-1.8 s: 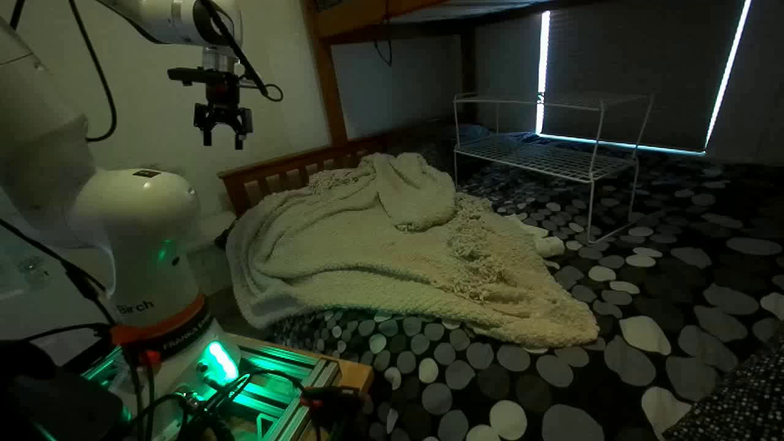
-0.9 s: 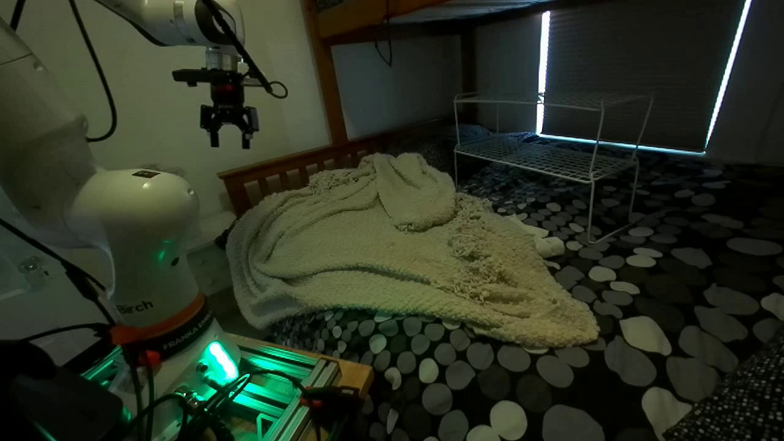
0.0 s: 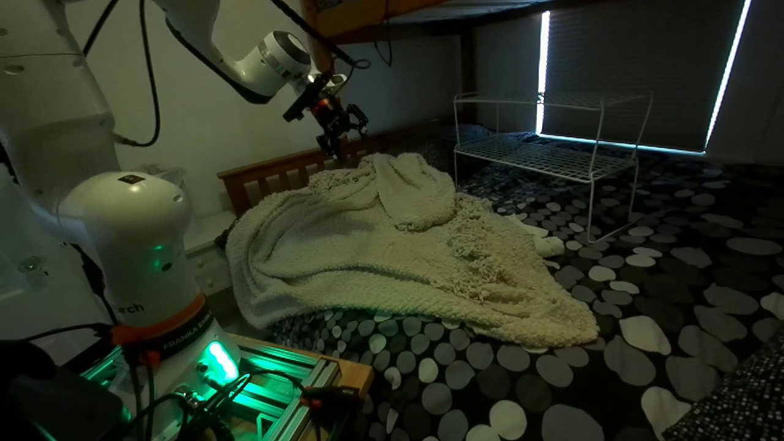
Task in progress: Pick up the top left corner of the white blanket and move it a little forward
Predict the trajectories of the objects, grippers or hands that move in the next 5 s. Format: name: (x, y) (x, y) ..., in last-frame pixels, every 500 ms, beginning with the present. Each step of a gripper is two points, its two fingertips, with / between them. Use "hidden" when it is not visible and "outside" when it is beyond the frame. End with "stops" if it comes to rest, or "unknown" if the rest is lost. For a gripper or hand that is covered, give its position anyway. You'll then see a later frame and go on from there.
gripper: (370, 143)/(348, 163) (375, 155)/(354, 173) (378, 156)/(357, 174) (399, 178)/(379, 195) (404, 189)/(385, 205) (404, 196)/(384, 211) (406, 202)/(387, 215) (411, 202)/(397, 213) (408, 200)/(405, 203) (411, 169)/(410, 170) (423, 109)/(423, 111)

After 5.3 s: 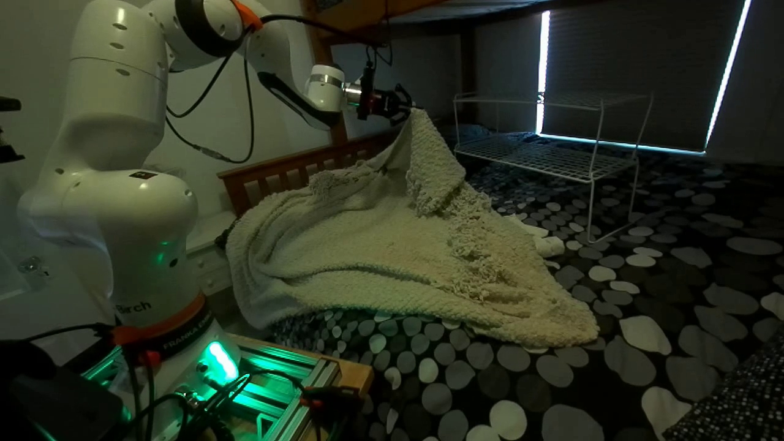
gripper: (423, 108)/(423, 110) (423, 109)/(423, 111) (417, 115)/(416, 116) (401, 116)/(401, 117) (402, 116)/(402, 117) (408, 113)/(407, 114) (411, 115)/(411, 116) (406, 118)/(406, 119) (412, 101)/(412, 102) (412, 70)/(412, 71) (409, 100)/(404, 109)

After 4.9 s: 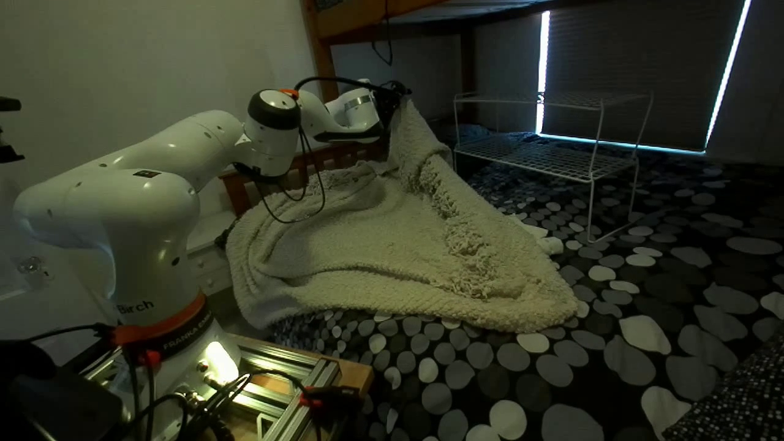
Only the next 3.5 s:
gripper: (410, 89)/(407, 96) (397, 107)/(385, 120) (387, 112)/(370, 122) (381, 127)/(362, 136) (373, 141)/(353, 148) (358, 154)/(336, 159) (331, 190)/(307, 194) (293, 237)/(265, 240)

